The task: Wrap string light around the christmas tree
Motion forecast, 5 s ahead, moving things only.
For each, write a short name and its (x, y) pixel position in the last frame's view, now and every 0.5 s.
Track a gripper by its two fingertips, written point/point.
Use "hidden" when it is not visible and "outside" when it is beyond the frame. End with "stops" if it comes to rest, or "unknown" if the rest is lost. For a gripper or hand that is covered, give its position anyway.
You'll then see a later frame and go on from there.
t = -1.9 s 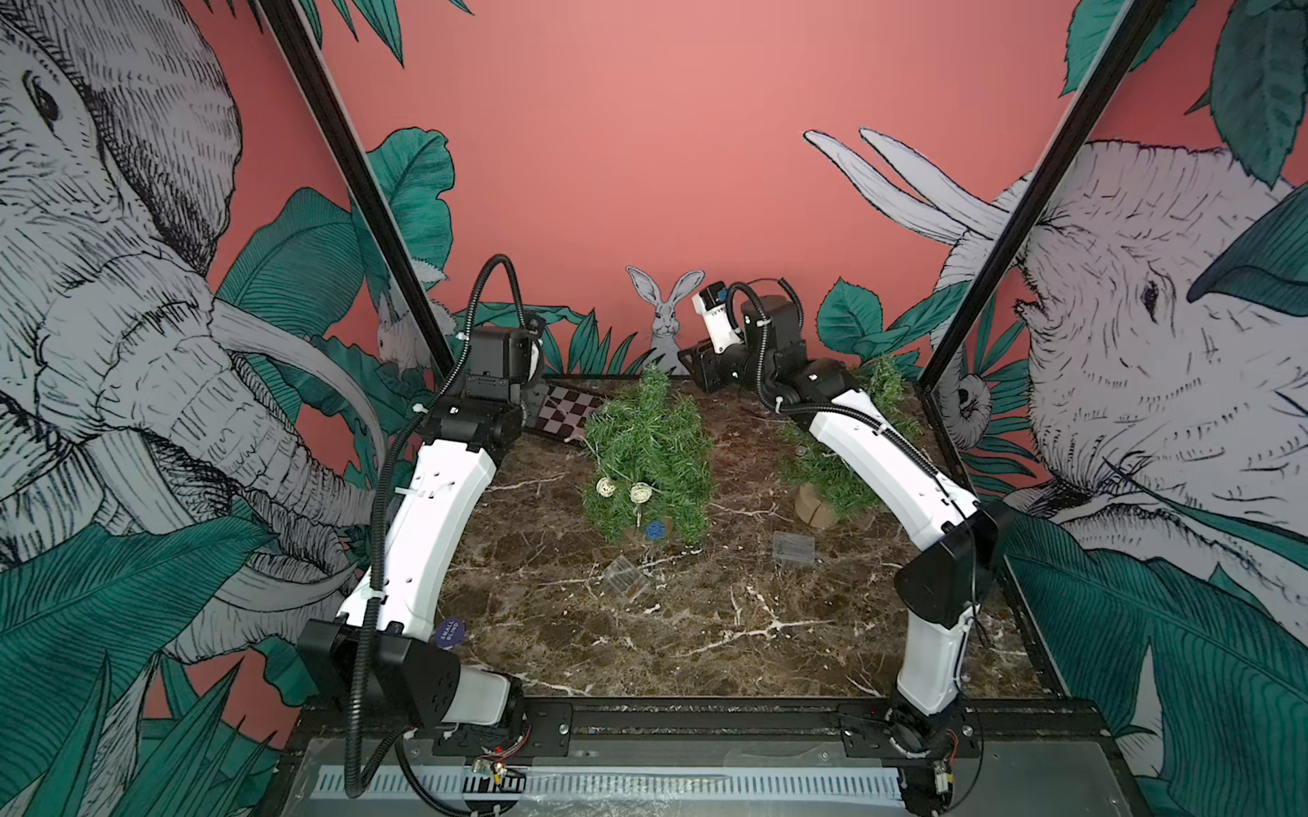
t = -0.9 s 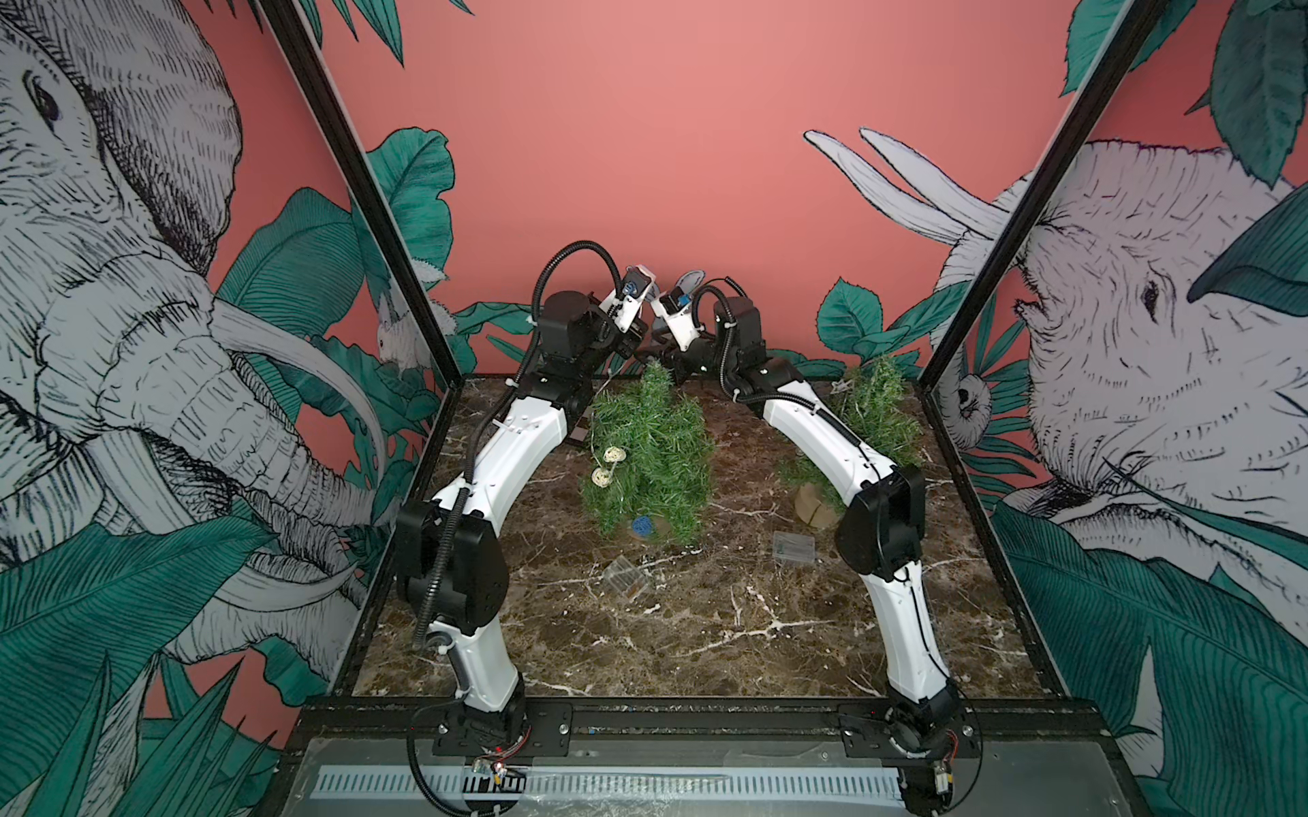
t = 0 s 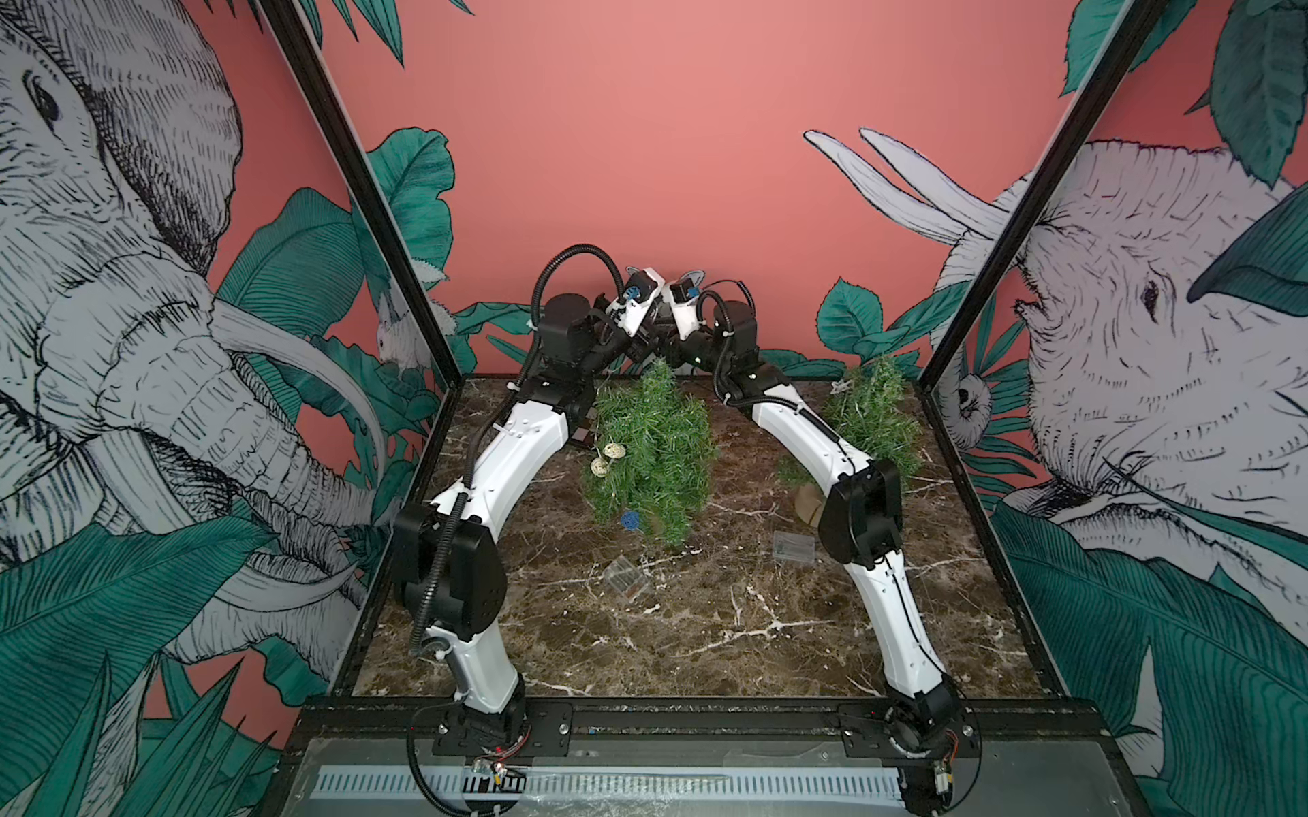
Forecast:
string light with rattan balls: (621, 449) (624, 448) (632, 446) (638, 449) (640, 460) stops
left gripper: (658, 343)/(662, 347) (648, 354)/(655, 358) (635, 362)/(641, 366) (607, 377)/(613, 381) (599, 417)/(605, 421) (643, 482)/(649, 488) (654, 485)/(661, 491) (630, 497)/(636, 503) (614, 469)/(620, 475) (625, 416)/(631, 422) (637, 371)/(643, 377)
right gripper: (658, 353)/(662, 343) (683, 336)/(687, 330) (728, 345)/(732, 340) (763, 400)/(767, 394) (713, 441)/(717, 435) (669, 453)/(671, 447) (645, 459)/(647, 452) (630, 460)/(632, 452) (643, 439)/(646, 431) (659, 407)/(663, 400) (672, 384)/(676, 378)

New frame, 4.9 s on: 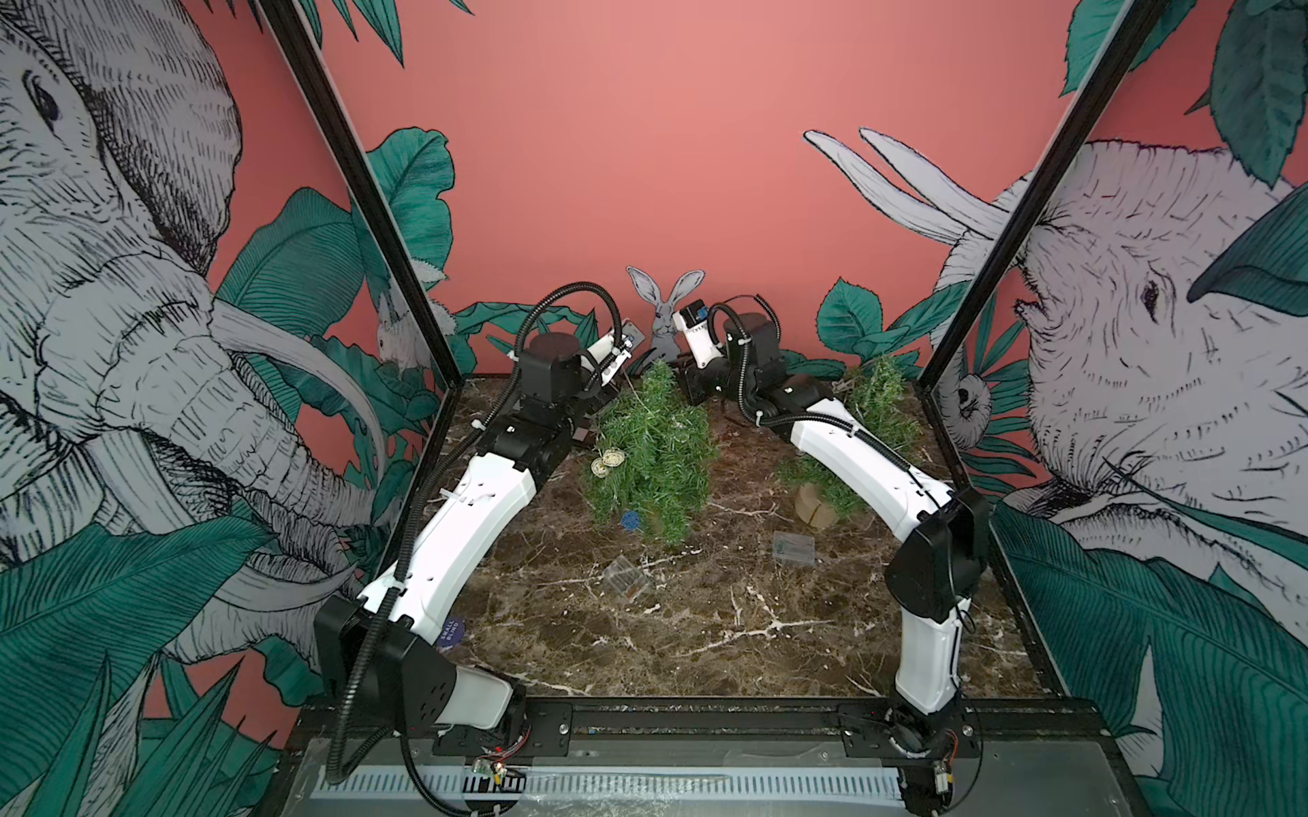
left gripper: (634, 374)/(640, 380) (651, 360)/(655, 366) (651, 354)/(655, 360) (643, 363)/(648, 369) (616, 380)/(620, 386) (577, 378)/(581, 390) (553, 401)/(557, 417) (564, 460)/(566, 479) (598, 529)/(598, 548) (618, 559)/(618, 577) (631, 568)/(629, 586)
right gripper: (672, 382)/(676, 376) (672, 390)/(676, 384) (672, 392)/(676, 386) (669, 382)/(673, 376) (667, 378)/(671, 372) (674, 378)/(680, 366) (696, 406)/(702, 393) (716, 478)/(719, 461) (704, 547)/(703, 529) (687, 574)/(685, 555) (680, 583)/(678, 565)

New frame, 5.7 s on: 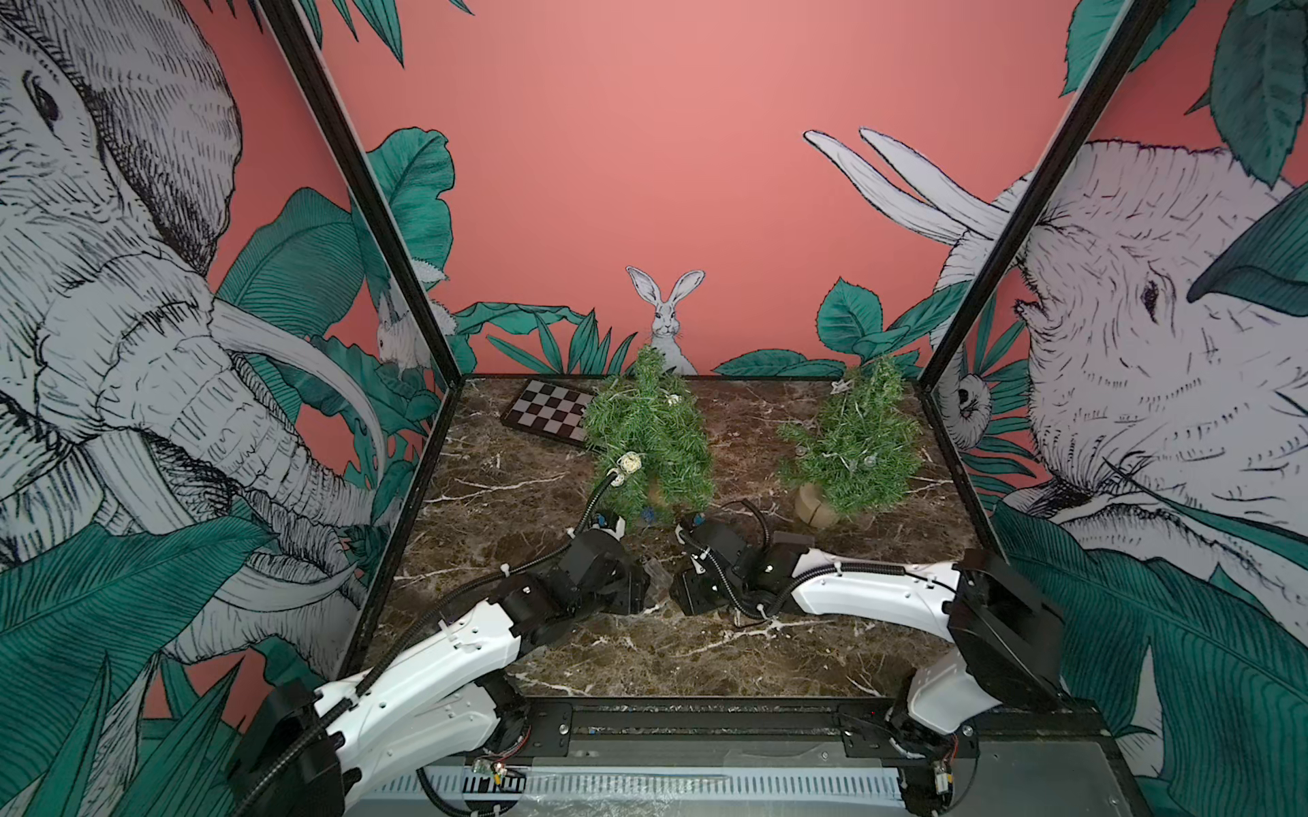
clear battery box: (646, 584) (648, 584) (701, 574) (727, 506) (726, 429) hidden hidden hidden hidden hidden hidden
left gripper: (648, 580)/(644, 598) (627, 578)/(625, 596) (615, 562)/(613, 582) (611, 557)/(609, 578) (609, 555)/(607, 576) (607, 554)/(605, 574) (607, 554)/(605, 574) (607, 552)/(605, 572) (608, 543)/(606, 564) (609, 535)/(607, 556) (603, 525)/(603, 545)
right gripper: (670, 596)/(668, 578) (658, 592)/(656, 574) (699, 582)/(697, 566) (728, 513)/(723, 497) (722, 429)/(717, 415) (692, 413)/(688, 401) (690, 425)/(685, 412) (695, 434)/(691, 417) (708, 439)/(703, 421) (721, 443)/(715, 425) (793, 574)/(793, 554)

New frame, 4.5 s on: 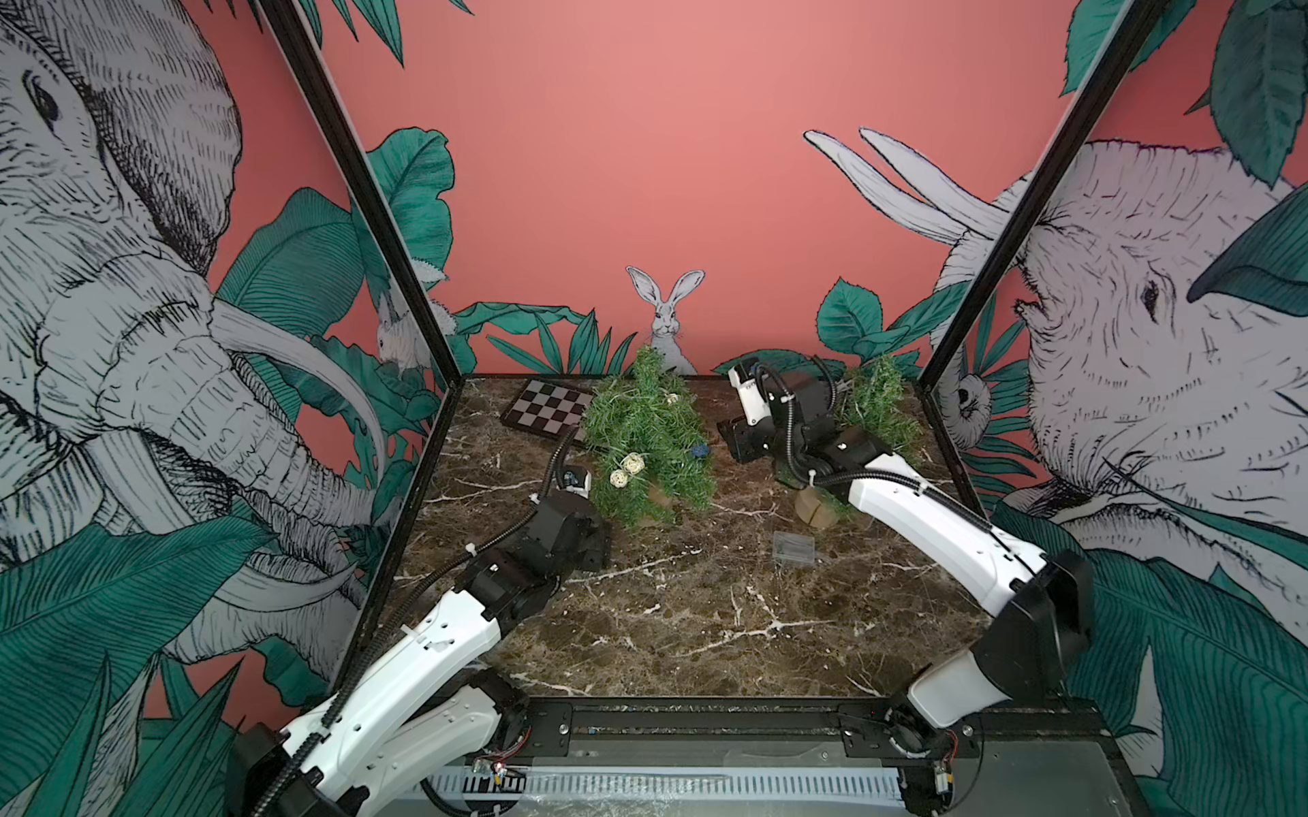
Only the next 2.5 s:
left gripper: (609, 535)/(607, 556) (603, 525)/(603, 545) (587, 507)/(591, 527) (566, 503)/(575, 518) (546, 499)/(560, 509) (531, 498)/(549, 504)
right gripper: (721, 443)/(715, 425) (793, 574)/(793, 554) (852, 570)/(862, 556) (857, 553)/(870, 542) (861, 536)/(877, 529) (863, 524)/(881, 520)

